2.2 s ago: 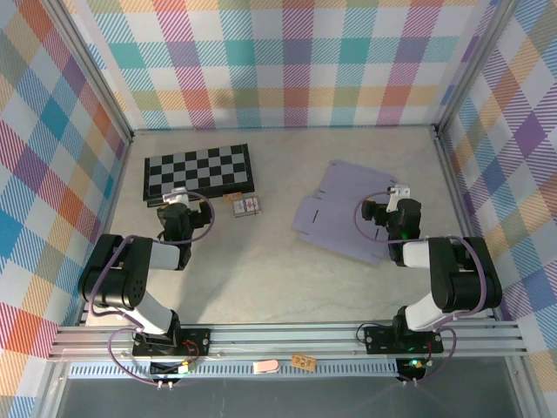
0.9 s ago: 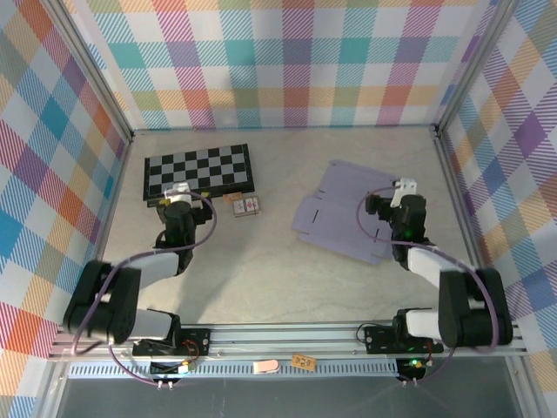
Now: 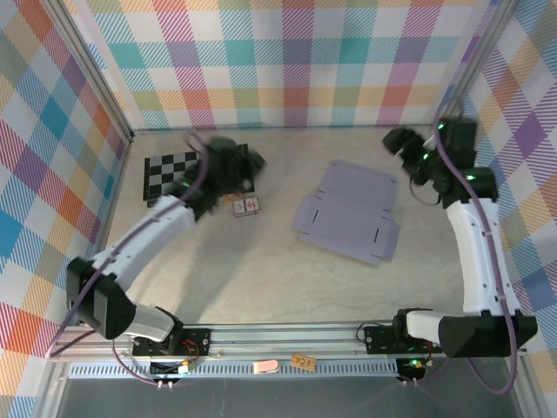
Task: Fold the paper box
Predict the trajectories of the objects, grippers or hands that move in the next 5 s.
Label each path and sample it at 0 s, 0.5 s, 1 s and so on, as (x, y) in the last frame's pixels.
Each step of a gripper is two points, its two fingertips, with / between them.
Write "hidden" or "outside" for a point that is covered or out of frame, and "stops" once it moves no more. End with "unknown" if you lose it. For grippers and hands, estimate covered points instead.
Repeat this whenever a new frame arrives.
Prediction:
purple and white paper box: (350, 212) (350, 212) (350, 212) (351, 211) (356, 200) (358, 181) (358, 164) (357, 146) (354, 148) (353, 164) (352, 169)
robot's left gripper: (256, 168)/(261, 161) (295, 243)/(300, 237) (299, 245)/(303, 239) (302, 240)/(305, 236) (305, 230)/(305, 230) (316, 213)/(316, 213) (317, 211)/(317, 211) (293, 171)/(307, 160) (285, 176)/(300, 187) (300, 157)/(316, 170) (323, 161)/(323, 161)
robot's right gripper: (388, 140)/(404, 160) (364, 209)/(376, 229) (365, 207)/(375, 228) (365, 205)/(374, 225) (368, 217)/(373, 236) (353, 223)/(355, 245) (350, 215)/(350, 226) (364, 156)/(364, 157) (366, 142)/(366, 143) (365, 153)/(365, 153) (367, 152)/(367, 152)

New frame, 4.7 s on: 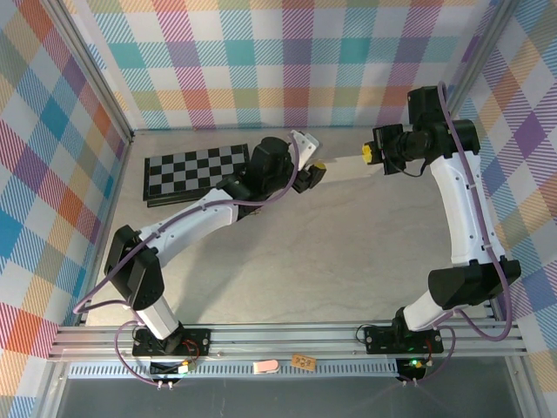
purple and white paper box: (354, 165) (351, 172) (333, 202) (320, 227) (324, 232) (324, 228) (324, 228) (323, 228) (323, 230) (324, 233) (325, 236)
robot's left gripper: (306, 152)/(321, 165) (321, 163)/(322, 164) (286, 167)/(286, 167) (283, 205)/(284, 206) (286, 207)/(287, 207) (288, 203)/(288, 204) (288, 203)/(288, 204) (287, 205)/(287, 206) stops
robot's right gripper: (365, 154)/(365, 155) (370, 136)/(373, 157) (366, 121)/(370, 150) (329, 169)/(336, 191) (319, 175)/(325, 194) (319, 175)/(322, 187) (319, 176)/(321, 185) (317, 179)/(318, 184) (316, 184)/(317, 186) (314, 186)/(315, 189) (315, 189)/(315, 193)

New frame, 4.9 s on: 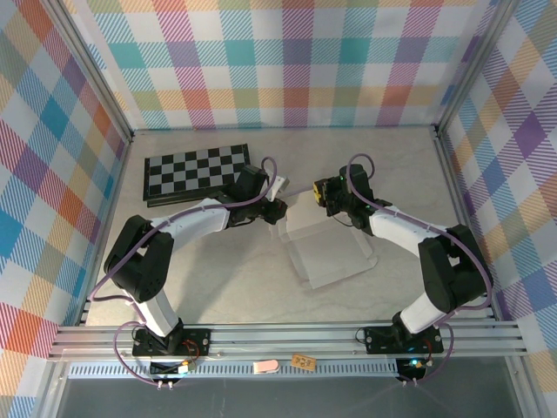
purple and white paper box: (325, 234) (325, 241) (324, 243) (323, 234) (323, 228) (326, 227) (328, 225) stops
robot's left gripper: (285, 209)/(285, 209) (284, 212)/(284, 212) (281, 213)/(281, 214) (285, 203)/(285, 203) (285, 203)/(285, 203) (284, 203)/(285, 203) (271, 169)/(280, 163) (280, 182)/(287, 172) (286, 183)/(292, 174) (292, 186)/(298, 177) (299, 181)/(300, 178)
robot's right gripper: (314, 188)/(315, 192) (315, 194)/(316, 198) (311, 196)/(311, 199) (312, 171)/(315, 186) (313, 182)/(314, 189) (313, 183)/(313, 183) (319, 180)/(319, 181) stops

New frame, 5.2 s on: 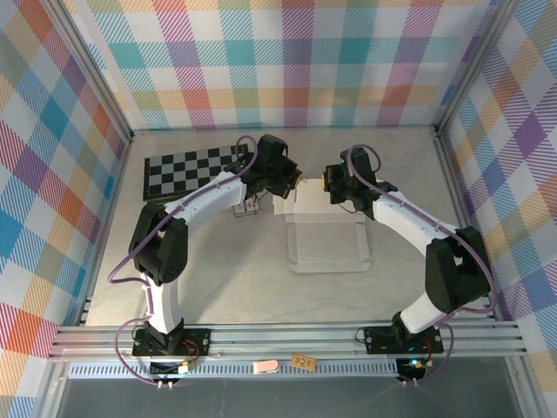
purple and white paper box: (327, 223) (327, 225) (327, 225) (327, 226) (334, 211) (335, 210) (336, 210) (336, 210) (340, 212) (343, 215) (339, 221)
robot's left gripper: (300, 178)/(300, 178) (299, 180)/(299, 180) (299, 180)/(299, 180) (297, 182)/(298, 180) (255, 185)/(258, 179) (284, 200)/(287, 195) (290, 201)/(291, 196) (296, 203)/(298, 198) (301, 205)/(307, 199) (299, 213)/(309, 210) (287, 213)/(301, 212)
robot's right gripper: (323, 178)/(323, 179) (328, 174)/(328, 184) (332, 175)/(332, 183) (331, 180)/(331, 180) (345, 164)/(345, 165) (352, 164)/(352, 165) (353, 164)/(353, 165) (353, 165)/(353, 166) (355, 165)/(355, 166) (351, 170)/(351, 171) (345, 173)/(345, 174)

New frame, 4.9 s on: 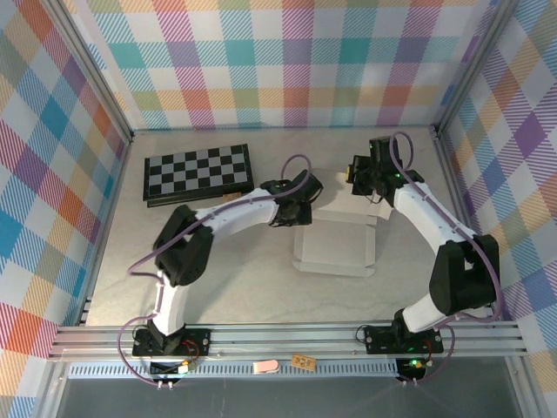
purple and white paper box: (339, 220) (339, 222) (340, 223) (340, 222) (340, 221) (340, 221) (340, 222) (340, 224) (341, 235) (339, 225) (343, 225)
robot's left gripper: (291, 218)/(304, 217) (261, 185)/(267, 183) (283, 202)/(292, 203) (273, 192)/(287, 194) (288, 202)/(297, 204) (291, 204)/(296, 206) (293, 206)/(294, 206) (299, 206)/(301, 206) (285, 190)/(303, 191) (271, 207)/(275, 206) (289, 209)/(294, 210)
robot's right gripper: (347, 173)/(347, 173) (338, 173)/(338, 173) (338, 177)/(338, 178) (337, 176)/(337, 176) (336, 176)/(336, 176) (336, 175)/(336, 176) (335, 176)/(336, 176) (338, 178)/(338, 178) (337, 189)/(337, 189) (334, 177)/(334, 178) (330, 179)/(330, 180)

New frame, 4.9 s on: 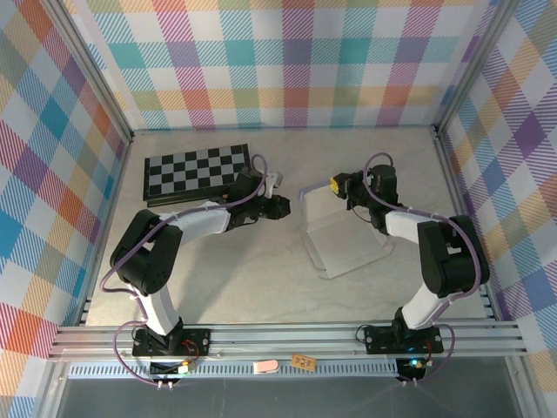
robot's left gripper: (286, 206)/(291, 207) (293, 213)/(300, 215) (293, 217)/(303, 220) (297, 220)/(307, 224) (297, 217)/(308, 221) (298, 218)/(309, 222) (299, 215)/(311, 220) (301, 214)/(312, 218) (306, 212)/(311, 213) stops

